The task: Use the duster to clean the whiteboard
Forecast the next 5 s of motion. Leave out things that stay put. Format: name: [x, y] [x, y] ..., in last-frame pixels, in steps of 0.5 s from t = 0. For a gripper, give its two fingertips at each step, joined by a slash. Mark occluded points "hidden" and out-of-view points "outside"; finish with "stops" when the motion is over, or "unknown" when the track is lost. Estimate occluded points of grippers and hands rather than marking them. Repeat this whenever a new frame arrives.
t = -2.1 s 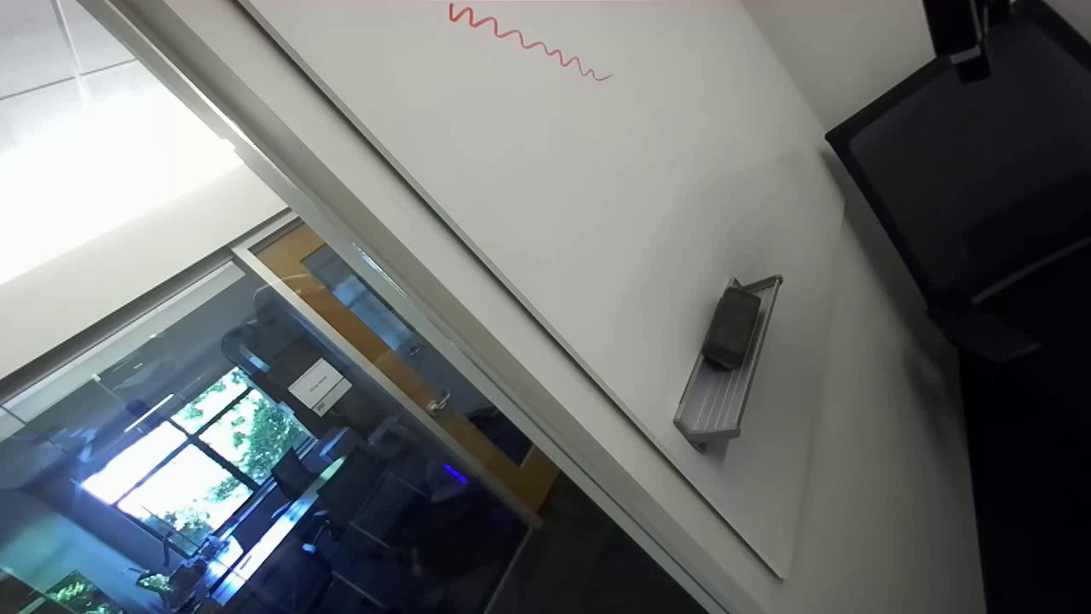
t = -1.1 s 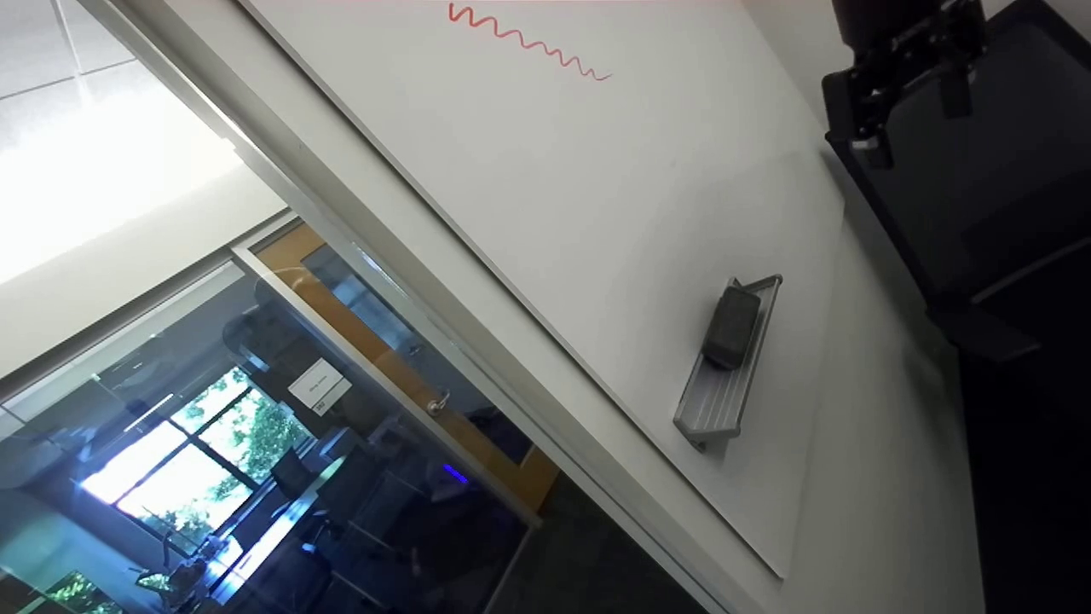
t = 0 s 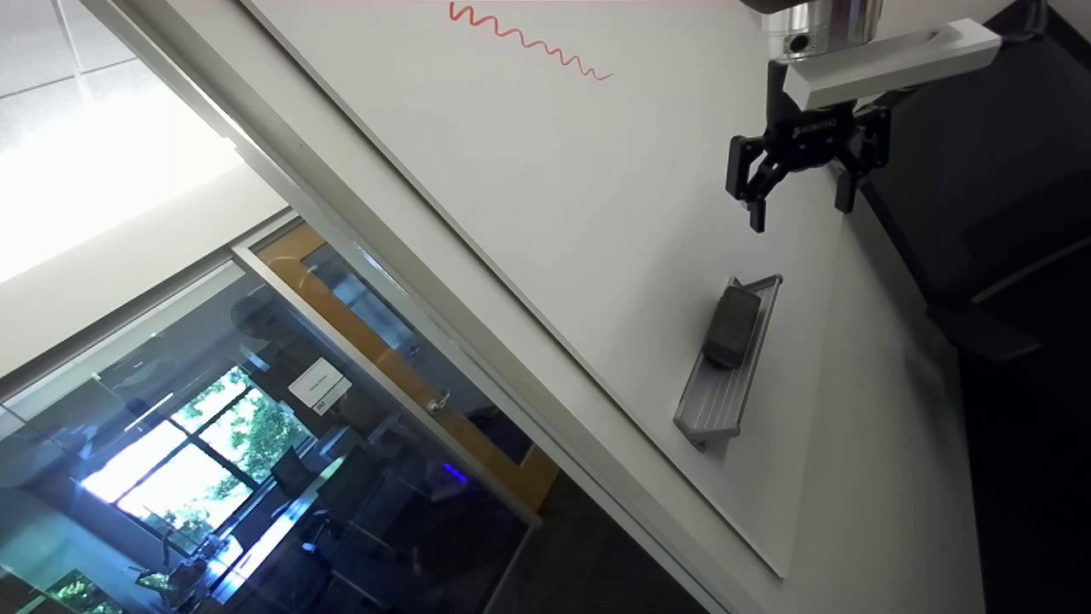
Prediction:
gripper: [837, 209]/[760, 228] [811, 227]/[730, 230] [798, 249]/[719, 242] [784, 253]/[711, 239] [789, 294]/[724, 275] [787, 316]/[726, 295] [787, 316]/[725, 297] [782, 303]/[720, 287] [774, 306]/[719, 291] [770, 315]/[717, 301] [763, 317]/[712, 303]

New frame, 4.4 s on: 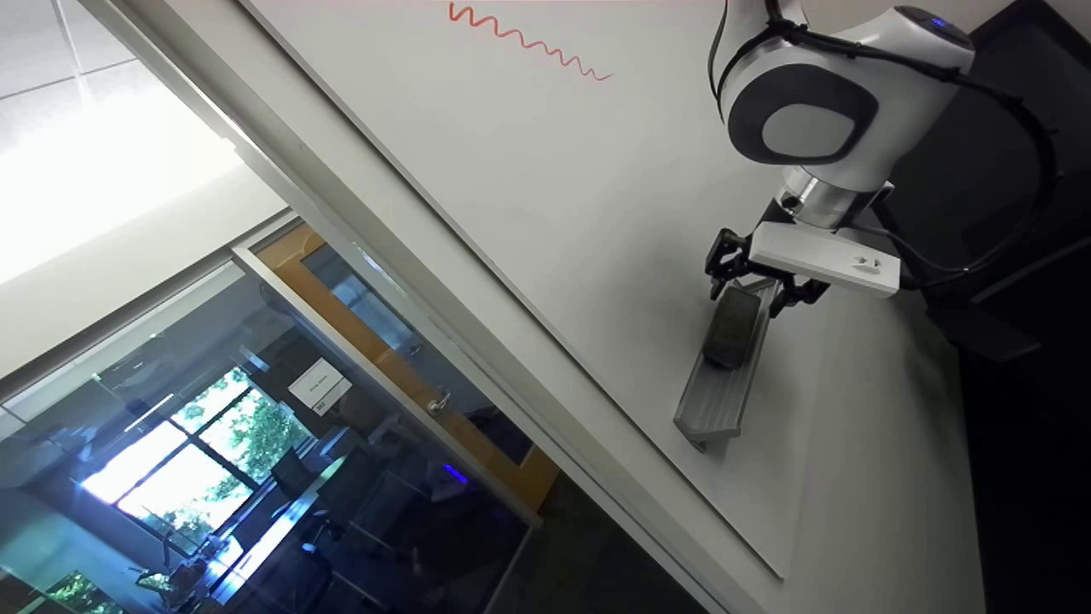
black duster: [731, 327] [731, 327] [731, 327] [731, 327] [733, 330] [723, 311] [690, 247] [644, 184] [614, 155] [593, 137] [562, 101]
gripper: [772, 314]/[718, 299] [765, 318]/[713, 304] [760, 317]/[710, 303] [759, 322]/[709, 308] [753, 325]/[718, 315] [752, 320]/[718, 311] [713, 245]/[681, 234] [666, 184]/[636, 168] [636, 154]/[605, 139] [628, 147]/[597, 132] [569, 89]/[539, 75]

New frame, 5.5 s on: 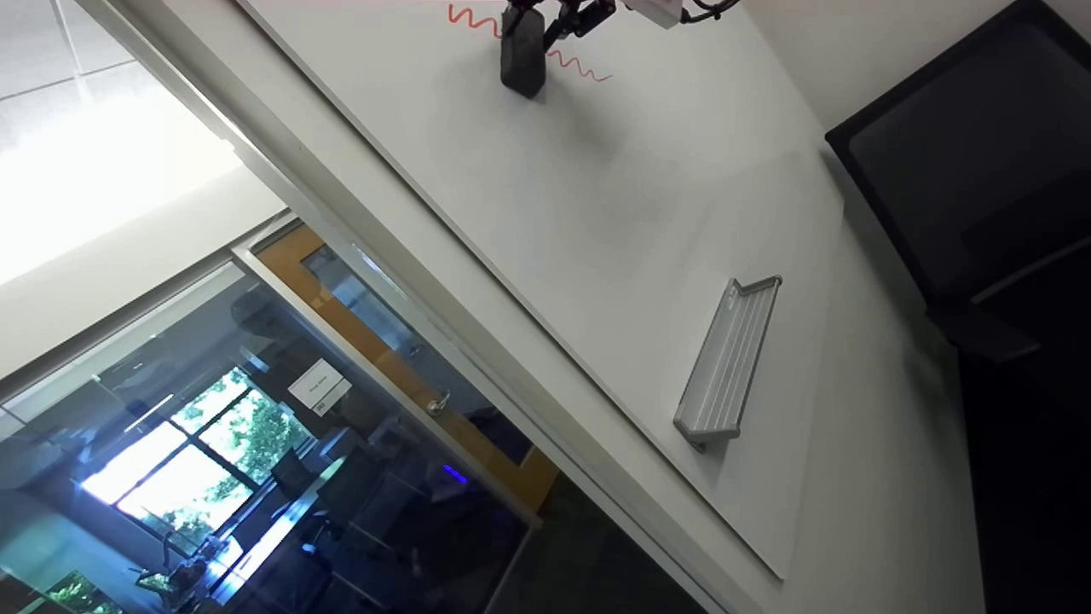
black duster: [523, 53] [486, 28] [435, 15] [439, 17] [454, 22] [506, 35] [571, 60] [603, 77] [628, 92] [632, 98] [639, 106]
gripper: [540, 47]/[507, 32] [507, 22]/[473, 3] [456, 6]/outside [453, 5]/outside [472, 10]/outside [524, 28]/[492, 12] [588, 55]/[560, 44] [622, 73]/[595, 64] [647, 91]/[620, 84] [653, 82]/[623, 80] [657, 103]/[623, 105]

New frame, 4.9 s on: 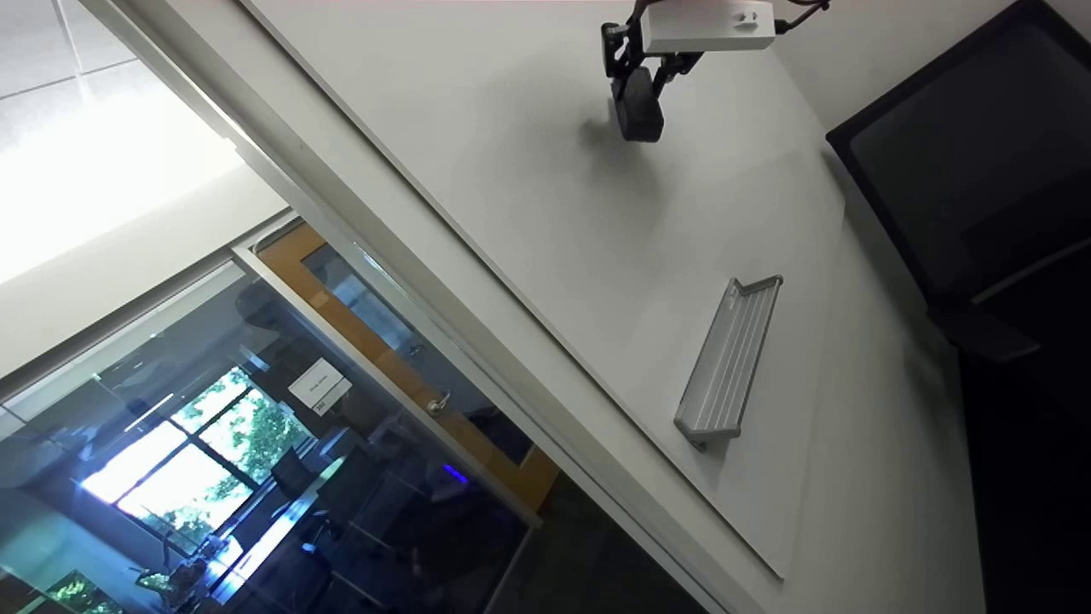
black duster: [636, 104] [659, 116] [683, 128] [702, 148] [711, 181] [709, 206] [710, 246] [719, 274] [722, 287] [726, 290] [730, 293]
gripper: [653, 94]/[620, 96] [708, 125]/[673, 127] [721, 127]/[684, 122] [723, 135]/[686, 130] [738, 177]/[699, 169] [736, 201]/[698, 188] [738, 247]/[700, 235] [747, 273]/[708, 263] [749, 281]/[710, 272] [763, 284]/[725, 274] [761, 286]/[724, 276]

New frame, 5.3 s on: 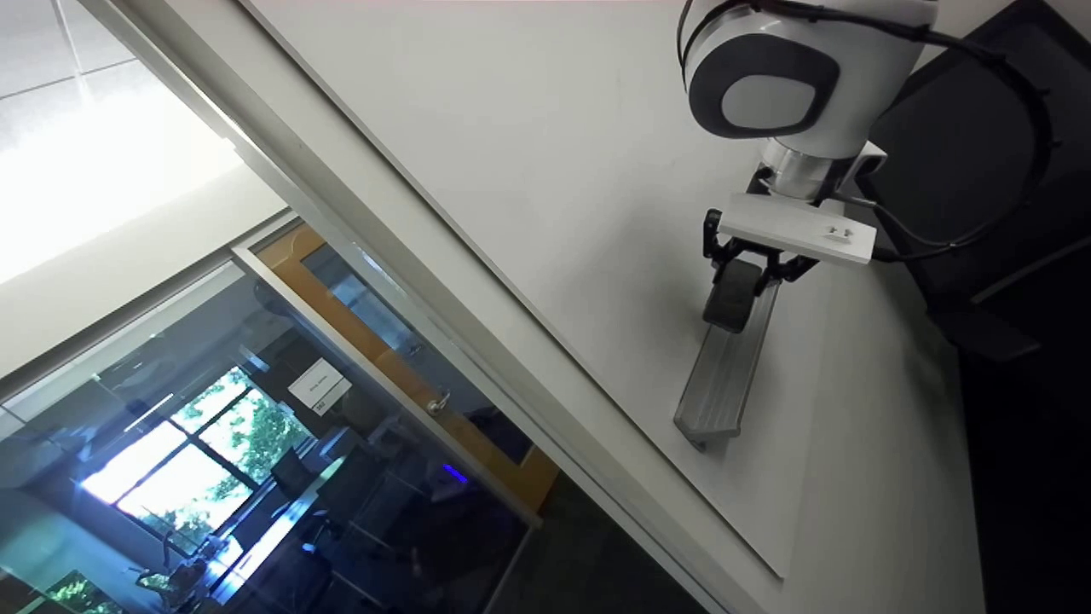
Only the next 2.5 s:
black duster: [733, 295] [732, 307] [731, 315] [730, 323] stops
gripper: [758, 293]/[721, 283] [755, 303]/[719, 294] [751, 307]/[716, 299] [752, 312]/[716, 307] [757, 324]/[707, 318] [764, 314]/[698, 308]

